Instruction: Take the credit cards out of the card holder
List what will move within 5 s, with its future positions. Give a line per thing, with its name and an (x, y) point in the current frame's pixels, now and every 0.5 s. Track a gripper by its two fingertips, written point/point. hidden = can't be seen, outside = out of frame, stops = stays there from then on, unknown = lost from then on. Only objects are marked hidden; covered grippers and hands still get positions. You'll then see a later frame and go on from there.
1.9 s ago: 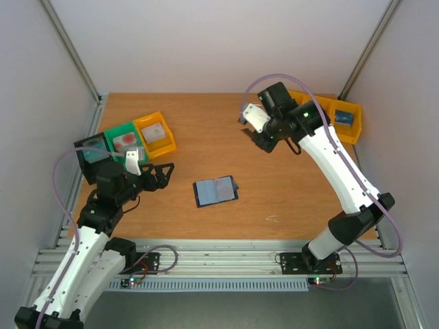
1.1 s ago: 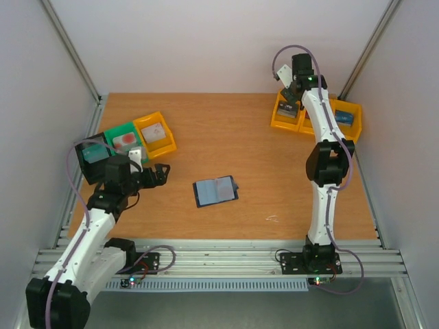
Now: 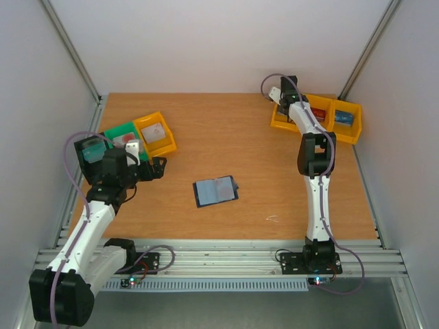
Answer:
robot's left gripper: (143, 161)/(165, 160) (143, 159)/(166, 161) (143, 157)/(166, 160) (168, 184)/(185, 177) (181, 194)/(197, 184) (188, 186)/(203, 179) (192, 186)/(201, 183) (196, 188)/(202, 187) (199, 191)/(200, 191) stops
robot's right gripper: (293, 102)/(293, 101) (295, 109)/(297, 90) (293, 95)/(300, 72) (230, 139)/(243, 128) (233, 195)/(242, 192) (227, 193)/(233, 192) (217, 190)/(219, 190) (205, 190)/(211, 188) (213, 185)/(221, 180) (232, 186)/(246, 174) (221, 191)/(232, 184)

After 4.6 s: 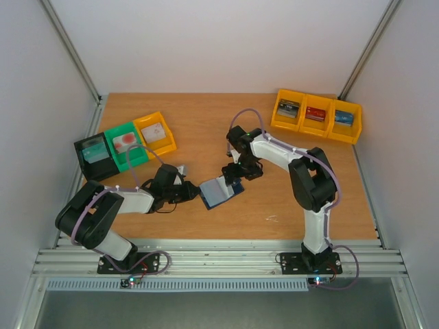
blue card holder: (221, 191) (215, 193) (217, 206) (212, 214) (212, 215) (212, 215) (213, 211) (219, 180) (214, 161) (215, 141) (208, 138)
robot's left gripper: (198, 191)/(200, 191) (197, 190)/(199, 190) (197, 190)/(205, 189) (197, 186)/(206, 186) (193, 181)/(204, 182) (174, 190)/(187, 186) (174, 191)/(186, 187) (195, 180)/(206, 181) (200, 164)/(212, 182) (205, 144)/(219, 169) (210, 146)/(212, 148)
robot's right gripper: (230, 189)/(246, 176) (221, 191)/(229, 188) (212, 193)/(214, 192) (219, 185)/(219, 185) (222, 196)/(227, 190) (203, 225)/(210, 204) (211, 207)/(211, 207) (218, 177)/(218, 177) (216, 160)/(216, 160) (218, 138)/(218, 138) (214, 136)/(214, 136)

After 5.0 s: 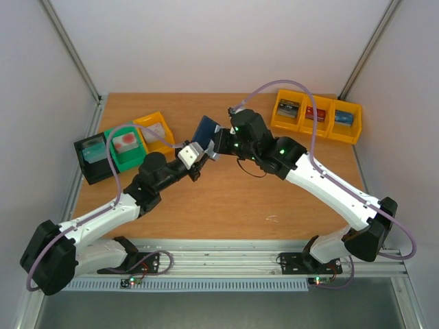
blue card holder: (208, 138) (178, 111) (173, 120) (168, 129) (190, 141) (218, 161) (192, 180) (189, 187) (186, 187) (183, 181) (181, 175)
robot's left gripper: (210, 146)/(212, 149) (179, 120)/(179, 120) (166, 134)/(166, 135) (166, 139)/(166, 140) (161, 143)/(179, 162) (166, 159)/(185, 175) (172, 163)/(188, 177) (185, 171)/(188, 189) (183, 175)/(183, 176) (181, 170)/(181, 171) (180, 164)/(180, 164)
robot's right gripper: (214, 136)/(214, 136) (217, 130)/(233, 112) (193, 153)/(197, 130) (186, 143)/(187, 134) (220, 138)/(221, 137) (230, 163)/(231, 162) (202, 185)/(202, 184) (204, 196)/(204, 195) (214, 201)/(215, 176) (215, 193)/(219, 168) (193, 192)/(199, 161)

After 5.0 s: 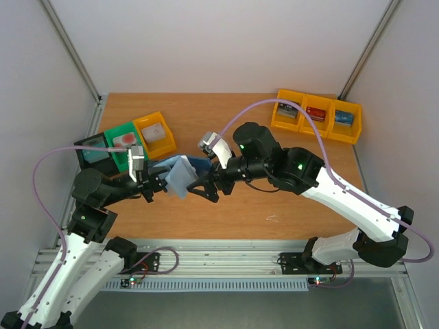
blue card holder: (181, 174) (175, 167) (176, 169) (190, 160) (188, 165) (190, 168) (194, 170) stops
robot's left gripper: (180, 163)/(180, 164) (177, 158)/(178, 159) (179, 160)/(179, 161) (177, 161)/(182, 174) (175, 164)/(181, 180) (165, 159)/(173, 175) (168, 162)/(175, 180) (172, 167)/(176, 181) stops
robot's right gripper: (192, 192)/(199, 160) (178, 187)/(188, 155) (184, 173)/(190, 158) (200, 161)/(201, 161) (199, 168)/(199, 167) (203, 172)/(204, 171) stops

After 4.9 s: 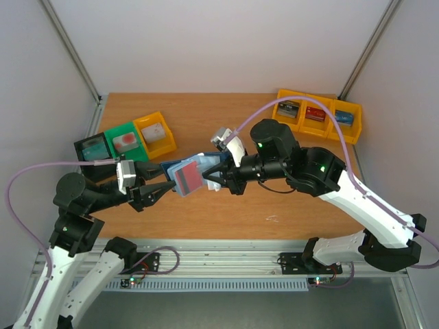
blue card holder: (192, 173) (188, 170) (183, 166) (179, 164) (178, 163) (178, 163) (177, 164) (170, 159) (168, 155) (170, 152) (171, 151)
robot's left gripper: (171, 165)/(175, 179) (173, 165)/(176, 174) (168, 162)/(168, 162) (168, 161)/(168, 161) (168, 160)/(168, 160) (172, 163)/(172, 164) (170, 161)/(174, 170) (165, 153)/(180, 176) (170, 158)/(176, 167) (171, 162)/(171, 162) (172, 164)/(172, 164)
robot's right gripper: (204, 174)/(205, 173) (194, 176)/(195, 175) (193, 183)/(201, 158) (209, 181)/(214, 159) (193, 176)/(194, 171) (188, 166)/(190, 159) (184, 165)/(184, 165) (186, 152)/(186, 152) (169, 154)/(169, 154) (170, 166)/(180, 145) (198, 170)/(200, 157)

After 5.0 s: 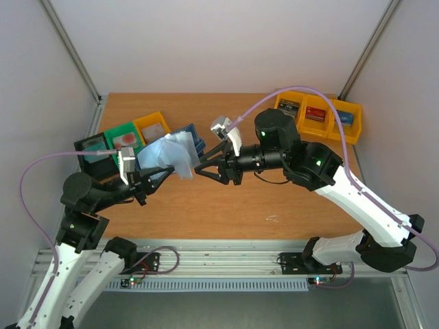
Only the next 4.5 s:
blue card holder: (171, 151) (171, 152) (171, 151) (171, 151) (168, 160) (165, 170) (165, 174) (167, 175) (170, 175) (175, 170)
robot's left gripper: (172, 164)/(172, 164) (172, 164)/(172, 164) (172, 164)/(173, 164) (174, 167)/(174, 168) (168, 156)/(178, 175) (167, 152)/(174, 163) (170, 158)/(171, 160) (171, 160)/(172, 162) (172, 162)/(173, 164) (168, 157)/(172, 162)
robot's right gripper: (197, 171)/(200, 158) (194, 175)/(195, 163) (191, 170)/(192, 166) (188, 161)/(189, 159) (181, 166)/(181, 166) (177, 176)/(177, 176) (180, 182)/(181, 171) (199, 170)/(209, 136) (178, 171)/(180, 158) (178, 165)/(178, 164)

